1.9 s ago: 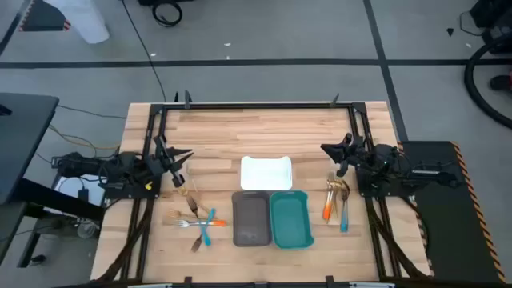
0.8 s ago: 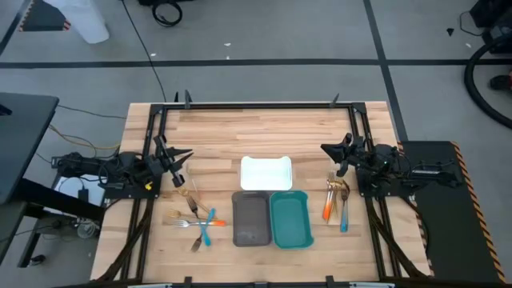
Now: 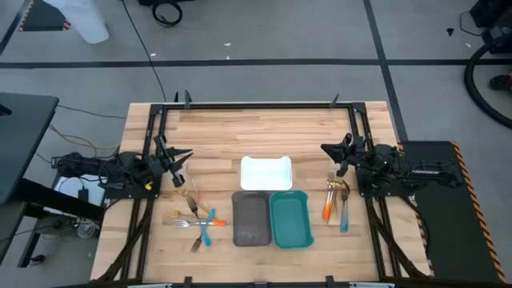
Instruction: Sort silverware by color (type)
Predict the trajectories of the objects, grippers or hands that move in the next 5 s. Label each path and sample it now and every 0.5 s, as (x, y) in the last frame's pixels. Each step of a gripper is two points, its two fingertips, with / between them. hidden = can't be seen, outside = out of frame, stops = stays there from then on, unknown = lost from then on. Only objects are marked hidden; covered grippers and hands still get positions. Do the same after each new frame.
robot's left gripper: (192, 150)/(193, 153) (192, 150)/(193, 153) (192, 150)/(193, 153) (192, 150)/(193, 153) (192, 150)/(193, 153) (193, 150)/(193, 153) (191, 149)/(192, 151) (183, 143)/(184, 146) (181, 137)/(181, 139) (176, 132)/(177, 134) (174, 126)/(175, 128)
robot's right gripper: (321, 145)/(321, 145) (321, 145)/(321, 145) (321, 145)/(321, 145) (321, 145)/(321, 145) (321, 145)/(321, 145) (321, 145)/(321, 145) (324, 139)/(324, 139) (333, 128)/(333, 127) (321, 141)/(321, 141) (307, 144)/(307, 144) (307, 154)/(307, 154)

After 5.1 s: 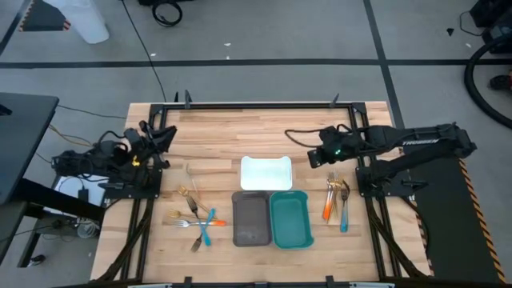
slim copper-gold fork: (335, 197) (335, 197) (335, 197) (335, 197) (335, 197) (336, 197) (336, 197) (330, 199) (312, 201) (294, 203) (294, 216)
robot's left gripper: (176, 127)/(177, 128) (184, 127)/(185, 129) stops
robot's right gripper: (311, 158)/(311, 158) (334, 185)/(334, 185) (339, 194)/(342, 192) (337, 196)/(341, 194) (332, 193)/(336, 192) (333, 195)/(336, 194) (334, 196)/(336, 196) (334, 196)/(334, 196) (321, 189)/(321, 189) (293, 205)/(293, 204) (291, 215)/(291, 215)

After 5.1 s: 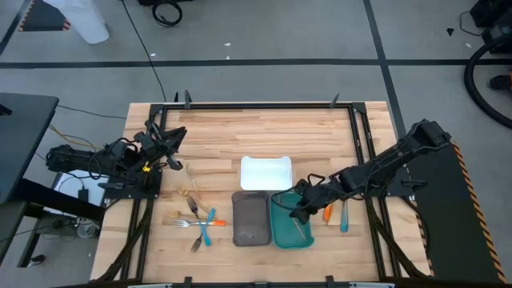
robot's right gripper: (290, 216)/(291, 216) (292, 221)/(292, 221) (292, 222)/(294, 220) (293, 223)/(296, 221) (293, 224)/(296, 222) (297, 217)/(300, 216) (306, 213)/(309, 212) (327, 209)/(331, 208) (342, 207)/(347, 206) (349, 211)/(353, 210) (347, 214)/(351, 213)

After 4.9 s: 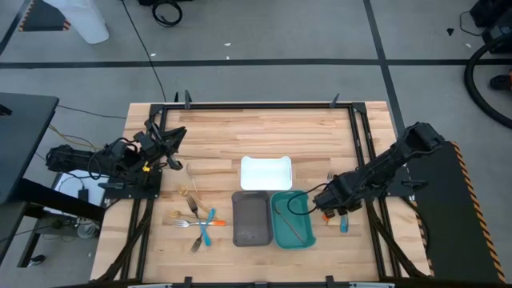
long teal-handled fork: (346, 206) (342, 205) (342, 205) (342, 205) (342, 205) (342, 204) (341, 199) (339, 194) (335, 187) (325, 179) (311, 172)
robot's right gripper: (348, 214)/(352, 213) (343, 213)/(347, 212) (342, 211)/(346, 210) (345, 211)/(349, 211) (347, 211)/(351, 211) (346, 211)/(349, 211) (346, 212)/(347, 212) (347, 205)/(347, 205) (329, 193)/(329, 193) (324, 181)/(324, 181) (309, 177)/(309, 177)

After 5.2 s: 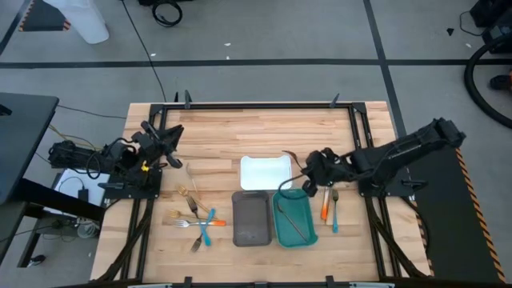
long teal-handled fork: (305, 170) (272, 167) (270, 169) (267, 170) (266, 171) stops
robot's left gripper: (183, 126)/(184, 127) (184, 128)/(186, 130) (193, 147)/(193, 150) stops
robot's right gripper: (301, 170)/(302, 170) (272, 167)/(272, 167) (265, 171)/(265, 170) (268, 170)/(268, 170) (270, 173)/(270, 173) (271, 172)/(271, 172) (273, 175)/(273, 175) (273, 175)/(273, 175) (272, 176)/(273, 175) (272, 178)/(274, 174) (267, 173)/(269, 169)

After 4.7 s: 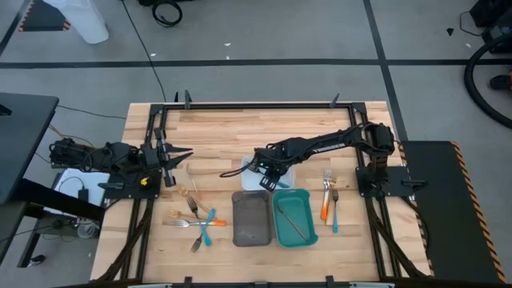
robot's left gripper: (193, 150)/(194, 152) (193, 150)/(194, 152) (194, 150)/(194, 152) (194, 150)/(194, 152) (194, 150)/(194, 152) (193, 149)/(194, 152) (190, 142)/(191, 144) (200, 168)/(200, 170) (203, 179)/(203, 182) (195, 180)/(194, 185) (191, 175)/(188, 179)
robot's right gripper: (271, 177)/(273, 173) (266, 169)/(268, 165) (280, 169)/(282, 164) (293, 166)/(295, 162) (307, 171)/(310, 167) (324, 181)/(328, 179) (326, 187)/(329, 185) (313, 168)/(317, 166) (304, 167)/(307, 164) (299, 167)/(301, 164) (298, 166)/(300, 162)

